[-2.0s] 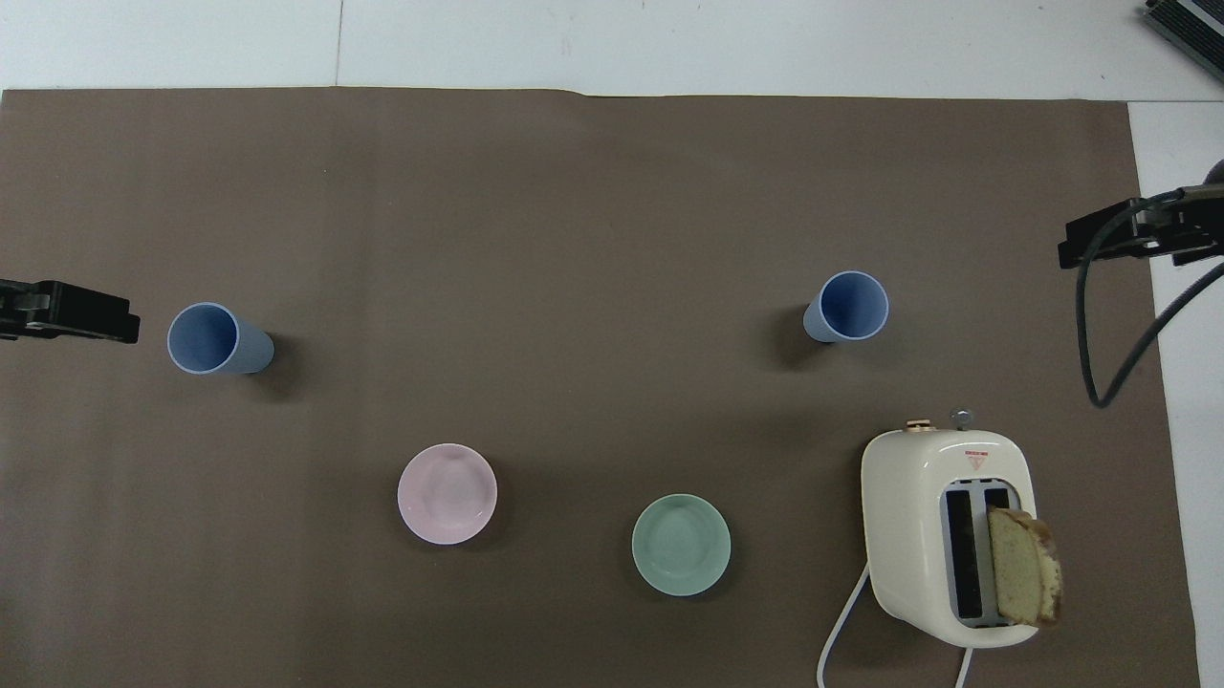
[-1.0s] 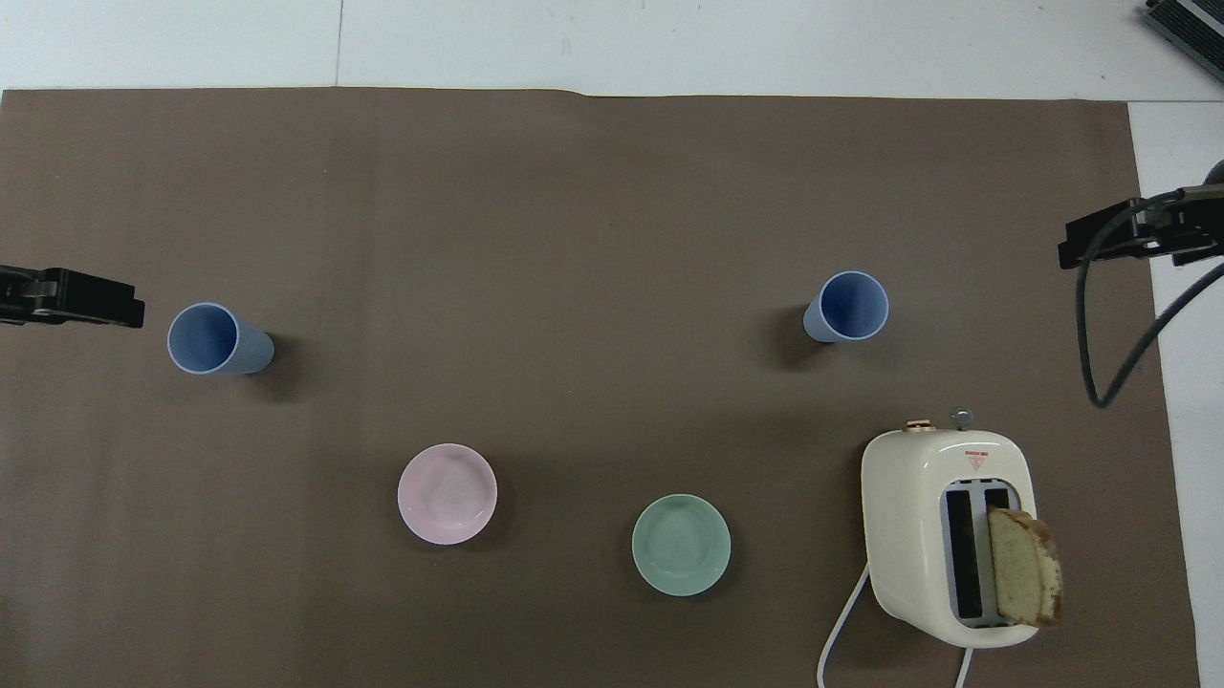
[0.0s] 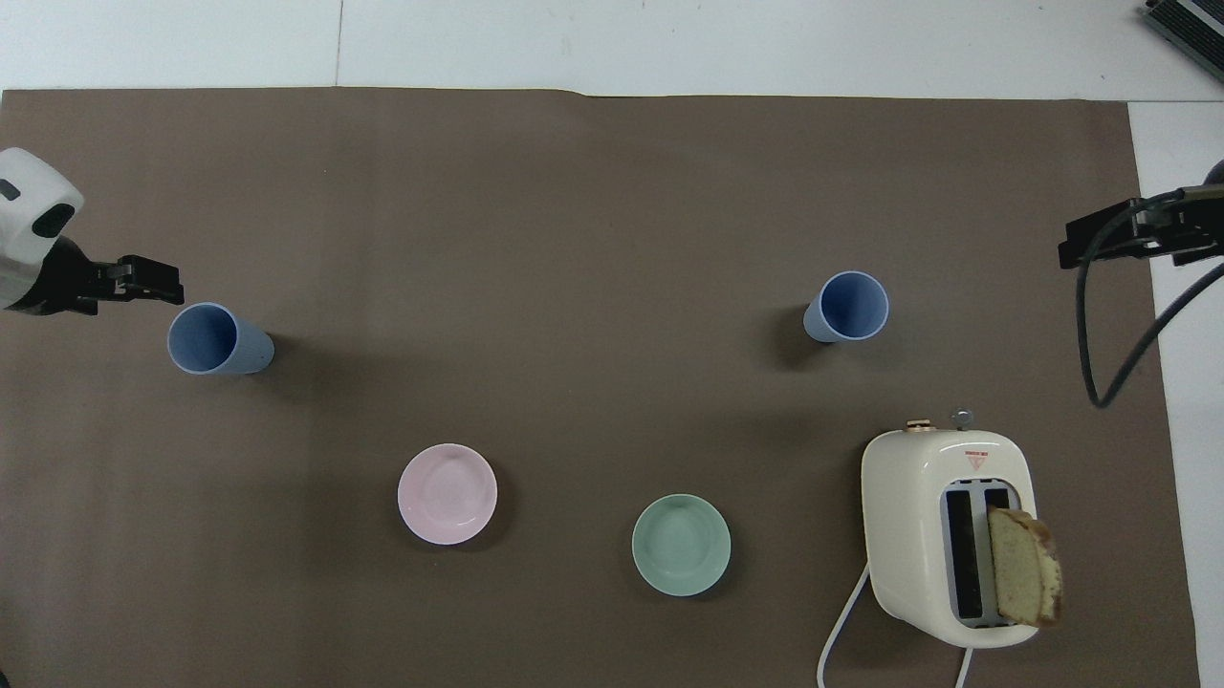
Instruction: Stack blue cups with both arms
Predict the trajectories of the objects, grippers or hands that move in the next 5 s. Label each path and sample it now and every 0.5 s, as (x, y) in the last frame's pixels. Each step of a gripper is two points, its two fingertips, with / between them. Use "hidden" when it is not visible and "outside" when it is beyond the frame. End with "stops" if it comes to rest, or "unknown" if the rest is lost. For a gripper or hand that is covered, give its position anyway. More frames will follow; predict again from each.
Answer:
blue cup: (218, 338) (218, 338) (218, 338) (209, 325) (215, 288) (400, 276) (535, 310) (579, 312) stops
robot's left gripper: (167, 291)/(83, 302) (181, 329)/(104, 339) (204, 348)/(136, 356) (182, 345)/(163, 347) (159, 293)/(155, 294) (353, 283)/(348, 284) (496, 316)/(492, 317) (547, 317)/(543, 318) (552, 319)/(549, 320) (534, 269)/(471, 284) (388, 248)/(300, 261)

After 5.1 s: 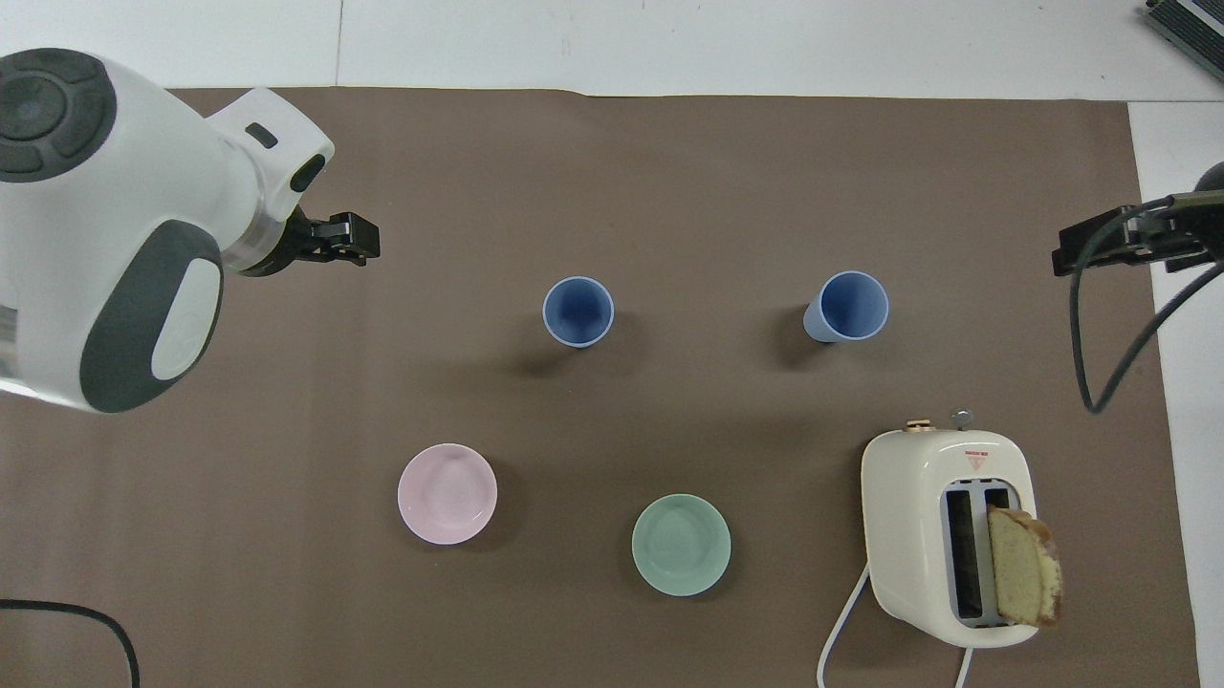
blue cup: (845, 308) (845, 308) (845, 308) (845, 308) (845, 307) (831, 299) (763, 272) (636, 293) (574, 298) stops
robot's left gripper: (359, 253)/(268, 262) (254, 273)/(151, 273) (180, 298)/(71, 292) (178, 313)/(68, 306) (152, 316)/(37, 310) (129, 321)/(11, 316) (130, 330)/(12, 326) (135, 336)/(17, 331) (129, 345)/(11, 342) stops
robot's right gripper: (1167, 259)/(1062, 263) (1025, 280)/(939, 288) (939, 291)/(867, 298) (920, 295)/(852, 301) (890, 301)/(864, 303) (865, 299)/(861, 299) (805, 271)/(801, 271) (685, 300)/(680, 300) (620, 306)/(615, 306) (628, 285)/(624, 284) (626, 298)/(622, 298)

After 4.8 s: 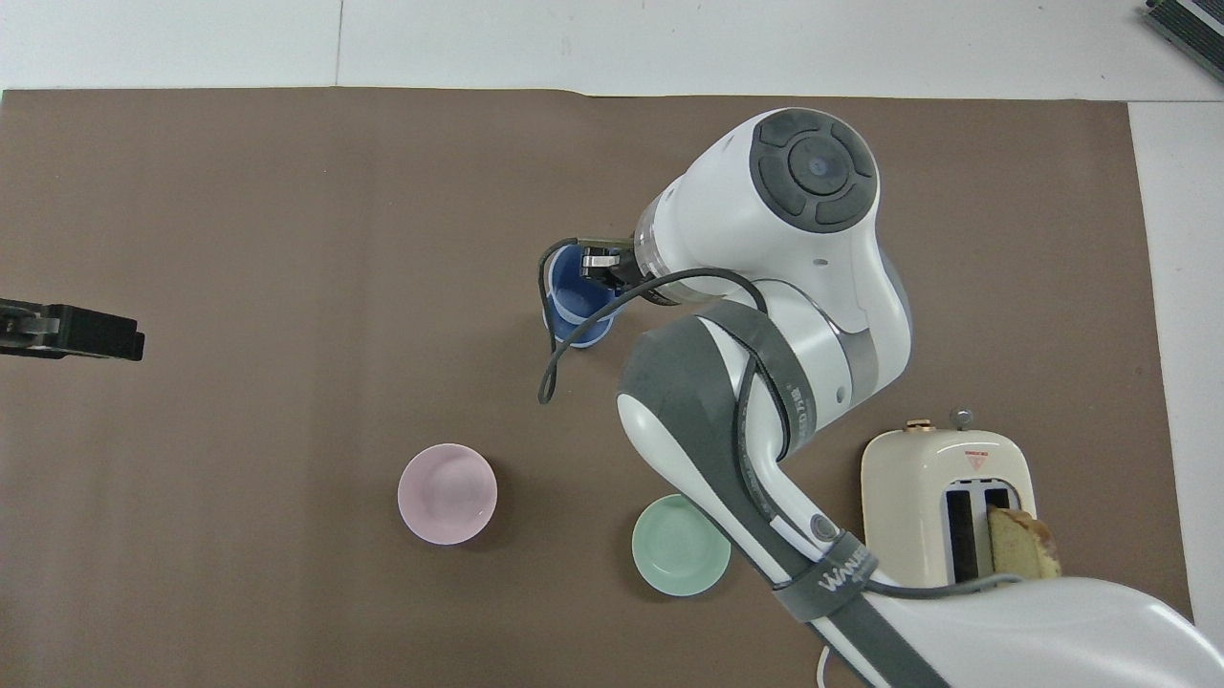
robot's right gripper: (628, 289)/(624, 289) (622, 308)/(618, 307) (621, 310)/(617, 310) (636, 312)/(607, 309) (666, 303)/(592, 293) (746, 256)/(671, 242) (864, 229)/(783, 226) (993, 238)/(899, 243) (1074, 249)/(972, 255) (1096, 250)/(992, 253) (1138, 251)/(1032, 248)

